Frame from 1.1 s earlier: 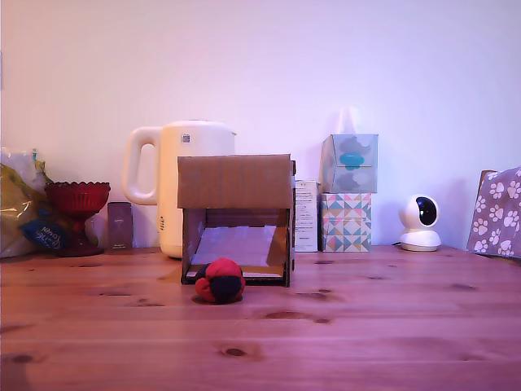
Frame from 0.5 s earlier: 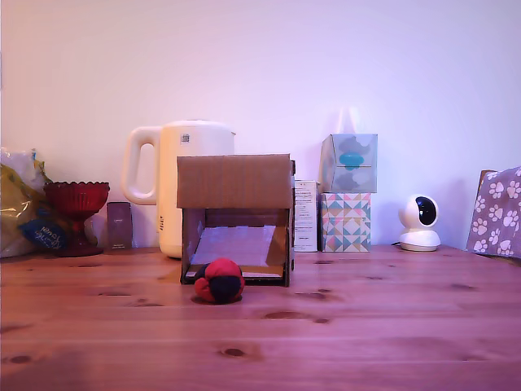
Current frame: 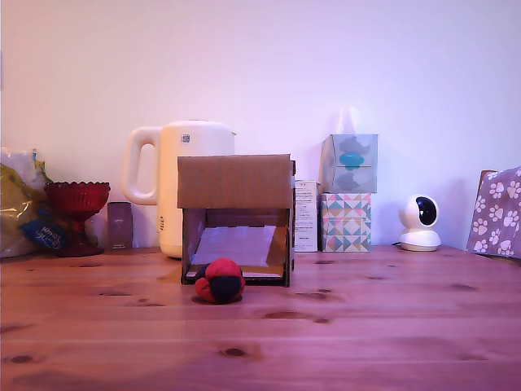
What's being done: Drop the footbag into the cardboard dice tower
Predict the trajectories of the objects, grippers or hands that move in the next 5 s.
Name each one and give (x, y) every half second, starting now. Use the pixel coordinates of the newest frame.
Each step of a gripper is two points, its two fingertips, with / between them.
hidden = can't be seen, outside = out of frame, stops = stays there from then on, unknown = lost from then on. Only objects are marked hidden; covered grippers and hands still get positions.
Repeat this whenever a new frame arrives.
red and black footbag: (220, 281) (220, 281) (220, 281) (220, 281) (220, 281) (218, 267) (211, 202) (208, 100) (217, 86) (233, 132) (225, 224)
gripper: outside (99, 186)/(99, 186) (144, 198)/(147, 197) (193, 241)/(234, 236) (202, 279)/(247, 279) (217, 282)/(229, 283) (208, 199)/(216, 197) (203, 77)/(211, 74) (223, 96)/(231, 94) (240, 143)/(247, 141) (227, 140)/(256, 131)

